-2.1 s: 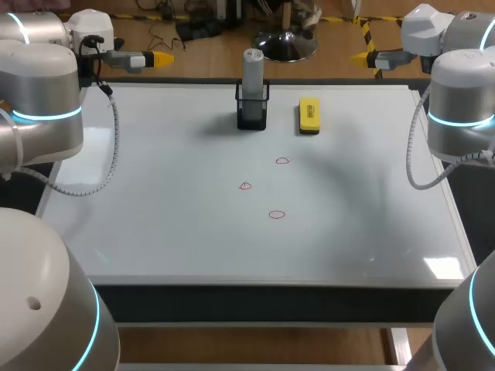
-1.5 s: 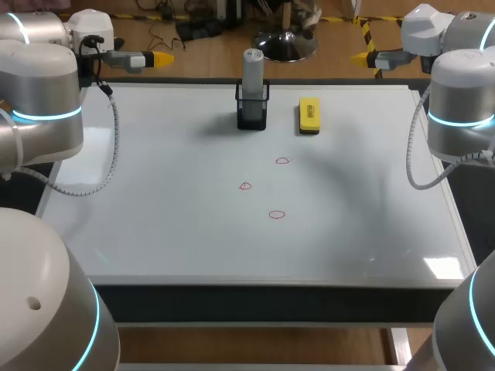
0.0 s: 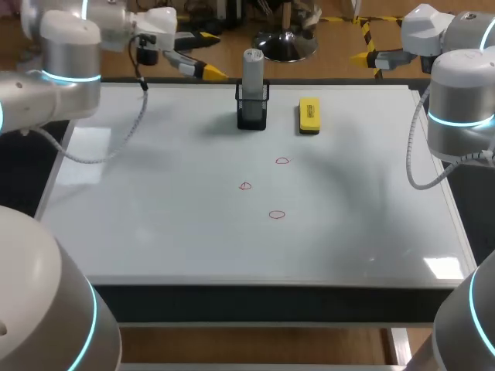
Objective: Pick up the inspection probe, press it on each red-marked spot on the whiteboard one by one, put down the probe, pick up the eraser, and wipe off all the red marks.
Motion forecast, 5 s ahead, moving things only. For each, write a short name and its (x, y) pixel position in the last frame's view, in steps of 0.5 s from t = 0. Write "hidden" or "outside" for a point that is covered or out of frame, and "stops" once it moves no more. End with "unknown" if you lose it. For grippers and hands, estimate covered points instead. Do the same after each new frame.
grey cylindrical inspection probe: (253, 85) (253, 85) (253, 85) (253, 85) (253, 84) (253, 80) (254, 73) (253, 64) (251, 55) (244, 42) (213, 41)
robot's left gripper: (222, 56) (244, 63) (256, 65) (261, 66) (263, 67) (264, 64) (265, 56) (264, 47) (263, 36) (255, 22) (222, 22)

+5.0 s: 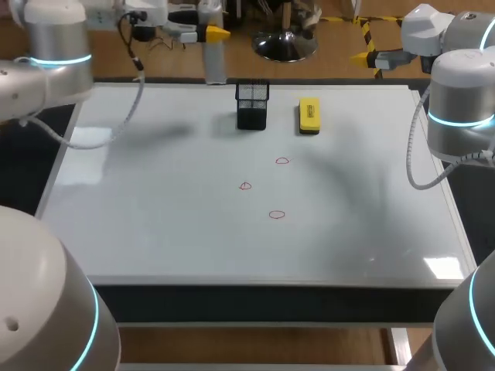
grey cylindrical inspection probe: (213, 41) (174, 50) (157, 63) (151, 69) stops
robot's left gripper: (222, 22) (182, 32) (164, 46) (159, 50) stops
robot's right gripper: (374, 41) (374, 41) (374, 41) (374, 41) (374, 41) (361, 51) (353, 61) (347, 69) (350, 65) (337, 71) (325, 92)

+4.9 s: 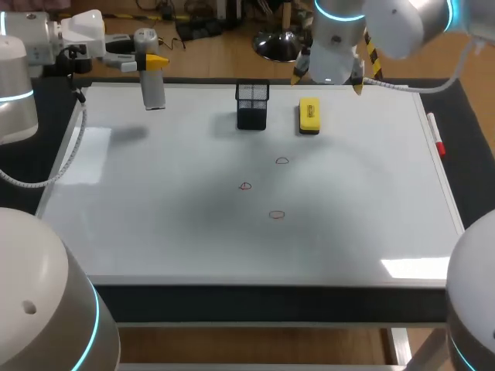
grey cylindrical inspection probe: (151, 69) (151, 69) (151, 69) (151, 69) (151, 69) (151, 69) (151, 69) (151, 69) (151, 69) (160, 74) (195, 100)
yellow whiteboard eraser: (309, 116) (309, 116) (309, 116) (309, 116) (311, 115) (329, 107) (371, 112) (401, 130) stops
robot's left gripper: (159, 50) (159, 50) (159, 50) (159, 50) (159, 50) (159, 50) (159, 50) (159, 50) (159, 50) (169, 55) (204, 80)
robot's right gripper: (325, 89) (321, 105) (314, 111) (312, 111) (312, 111) (332, 103) (375, 108) (405, 126) stops

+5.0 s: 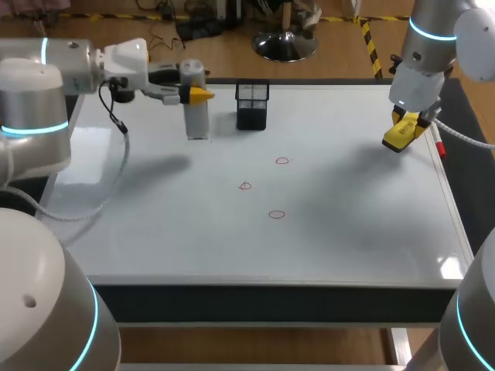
grey cylindrical inspection probe: (195, 100) (213, 126) (229, 140) (241, 145) (243, 148) (243, 151) (243, 152) (241, 150) (218, 146) (184, 150) (152, 164)
robot's left gripper: (204, 80) (223, 108) (242, 123) (253, 130) (256, 131) (255, 134) (254, 136) (253, 135) (231, 128) (194, 131) (159, 143)

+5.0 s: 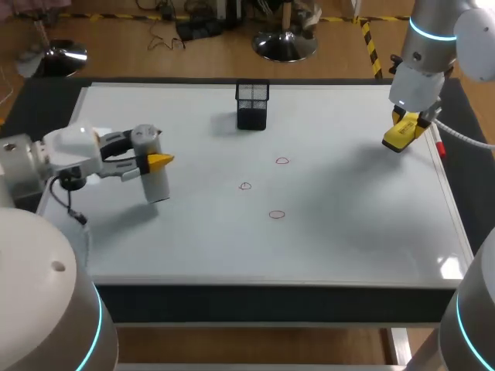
grey cylindrical inspection probe: (152, 164) (126, 179) stops
yellow whiteboard eraser: (404, 132) (404, 132) (383, 140) (361, 148) (340, 155) (296, 172) (258, 179) (238, 182) (235, 184) (240, 185) (252, 184)
robot's left gripper: (159, 143) (133, 157) stops
robot's right gripper: (408, 128) (408, 128) (408, 128) (389, 136) (343, 149) (297, 166) (258, 173) (238, 178) (234, 180) (240, 181) (253, 180)

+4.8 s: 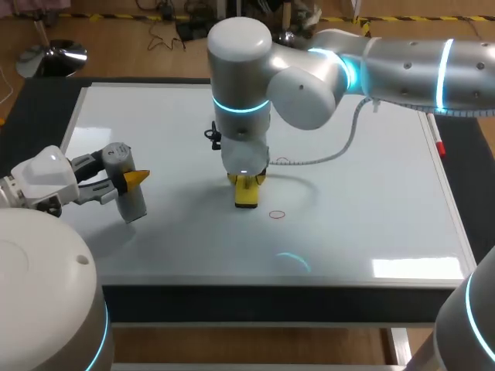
grey cylindrical inspection probe: (125, 182) (125, 182) (125, 182) (125, 182) (125, 182) (125, 182) (141, 171) (174, 152) (219, 135) (254, 123) (276, 124)
yellow whiteboard eraser: (247, 185) (260, 182) (294, 162) (343, 149) (386, 147) (399, 148) stops
robot's left gripper: (131, 160) (131, 160) (131, 160) (131, 160) (131, 160) (131, 160) (138, 153) (183, 130) (230, 116) (266, 104) (290, 106)
robot's right gripper: (247, 181) (260, 178) (287, 156) (347, 143) (398, 144) (406, 144) stops

